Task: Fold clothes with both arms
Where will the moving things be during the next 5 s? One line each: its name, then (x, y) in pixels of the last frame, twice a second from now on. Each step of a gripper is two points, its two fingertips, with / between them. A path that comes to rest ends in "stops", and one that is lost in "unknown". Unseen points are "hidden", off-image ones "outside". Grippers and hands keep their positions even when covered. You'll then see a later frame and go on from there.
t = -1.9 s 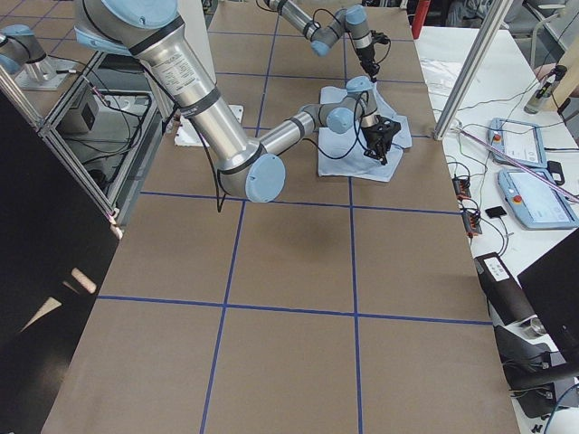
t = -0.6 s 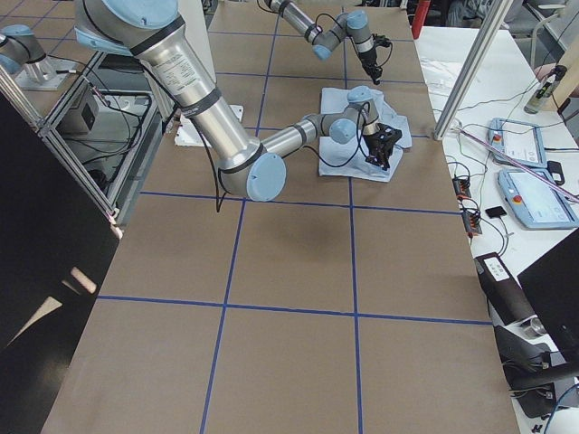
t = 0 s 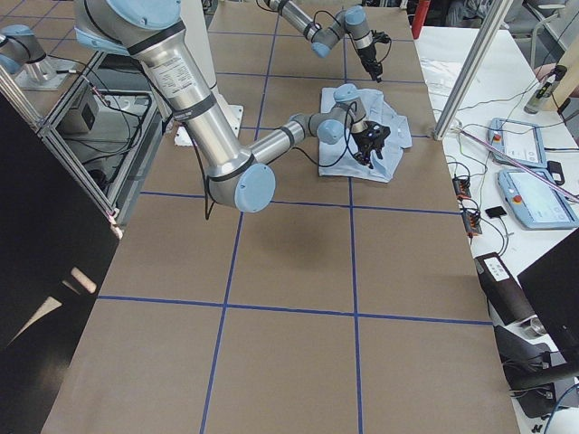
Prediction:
light blue shirt: (363, 135) (363, 135) (363, 135) (363, 135) (363, 135) (363, 135) (361, 135) (353, 136) (345, 137) (315, 145) (282, 153)
robot's left gripper: (375, 80)/(379, 82) (374, 76)/(378, 78) (376, 70)/(381, 71) (376, 69)/(380, 71) (376, 69)/(380, 71) (376, 69)/(380, 71) (376, 69)/(380, 71) (376, 69)/(380, 71) (376, 68)/(380, 69) (359, 71)/(363, 72) (330, 71)/(333, 71)
robot's right gripper: (380, 160)/(372, 168) (351, 164)/(342, 175) (335, 166)/(326, 176) (324, 167)/(315, 177) (321, 168)/(313, 177) (322, 169)/(313, 178) (321, 171)/(317, 175) (320, 169)/(320, 169) (290, 156)/(290, 156) (228, 149)/(228, 149) (213, 143)/(208, 145)

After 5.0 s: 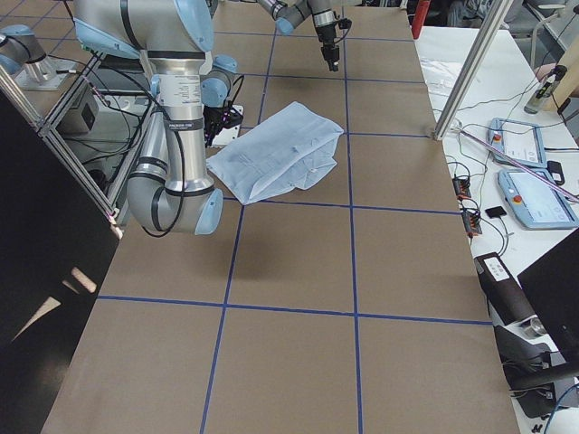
light blue shirt: (279, 154) (279, 154) (279, 154) (279, 154) (279, 154) (279, 154) (279, 154) (290, 149) (307, 141) (324, 134) (327, 132)
robot's left gripper: (328, 71)/(331, 71) (309, 79)/(314, 80) (289, 97)/(294, 100) (284, 105)/(289, 108) (286, 105)/(290, 108) (287, 106)/(292, 108) (294, 105)/(294, 105) (314, 99)/(314, 99) (352, 95)/(352, 95) (381, 98)/(381, 98) (370, 89)/(375, 91)
robot's right gripper: (216, 141)/(211, 143) (267, 121)/(251, 130) (307, 127)/(292, 140) (318, 136)/(304, 150) (319, 138)/(305, 152) (319, 142)/(305, 155) (318, 144)/(305, 157) (319, 145)/(306, 158) (321, 146)/(308, 159) (322, 140)/(309, 153) (318, 130)/(307, 143)

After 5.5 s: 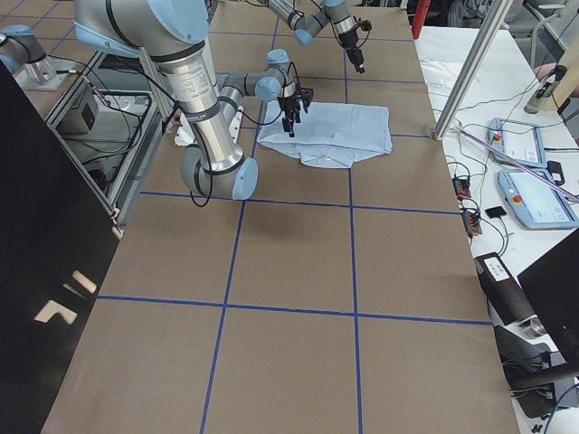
robot's right gripper: (298, 124)/(292, 137) (285, 132)/(285, 143) (283, 147)/(285, 157) (279, 157)/(281, 168) (279, 162)/(278, 173) (283, 140)/(276, 153) (286, 136)/(272, 149) (282, 139)/(267, 151) (280, 143)/(264, 154) (278, 145)/(262, 156) (276, 149)/(263, 158)

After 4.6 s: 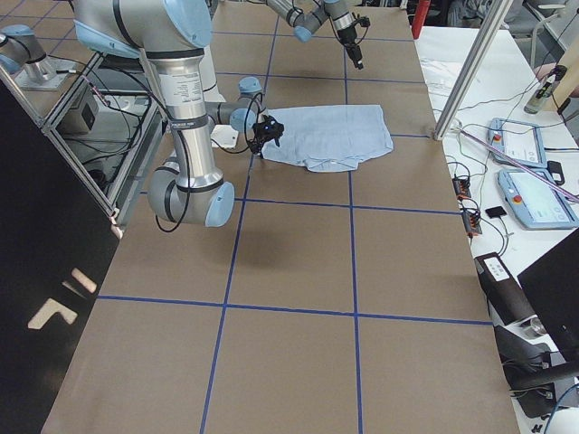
robot's left gripper: (358, 67)/(361, 69) (358, 67)/(361, 69) (358, 67)/(361, 69) (358, 67)/(361, 69) (358, 67)/(361, 69) (358, 67)/(361, 69) (342, 76)/(347, 76) (301, 89)/(307, 89) (277, 98)/(283, 99) (263, 105)/(268, 107) (258, 109)/(263, 112)
robot's right gripper: (278, 146)/(262, 157) (275, 150)/(263, 158) (275, 150)/(263, 158) (273, 151)/(265, 157) (268, 151)/(267, 152) (268, 150)/(268, 151) (267, 149)/(267, 149) (266, 149)/(265, 149) stops

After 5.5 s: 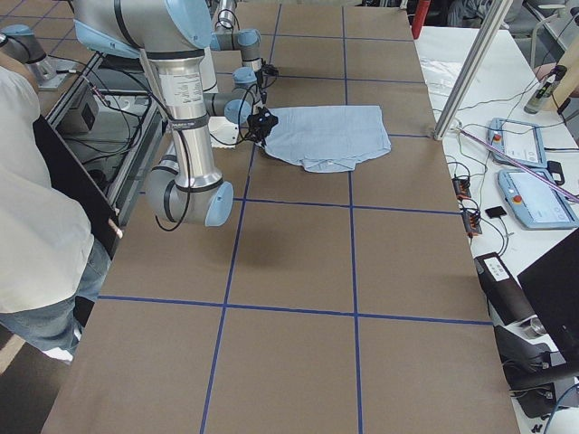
light blue shirt: (326, 137) (326, 135) (328, 134) (335, 132) (342, 133) (349, 134) (355, 135) stops
robot's left gripper: (259, 111)/(262, 112) (263, 102)/(263, 102) (281, 80)/(281, 80) (316, 63)/(316, 63) (350, 70)/(350, 70) (371, 87)/(371, 87) (379, 94)/(380, 94) (385, 90)/(389, 91) (389, 77)/(395, 79) (380, 50)/(380, 54) (375, 9)/(371, 15)
robot's right gripper: (264, 146)/(264, 146) (265, 140)/(265, 140) (283, 125)/(283, 125) (314, 112)/(314, 112) (351, 113)/(351, 113) (371, 125)/(371, 125) (378, 132)/(378, 132) (393, 132)/(385, 140) (408, 140)/(398, 154) (410, 177)/(408, 194) (401, 219)/(404, 242)

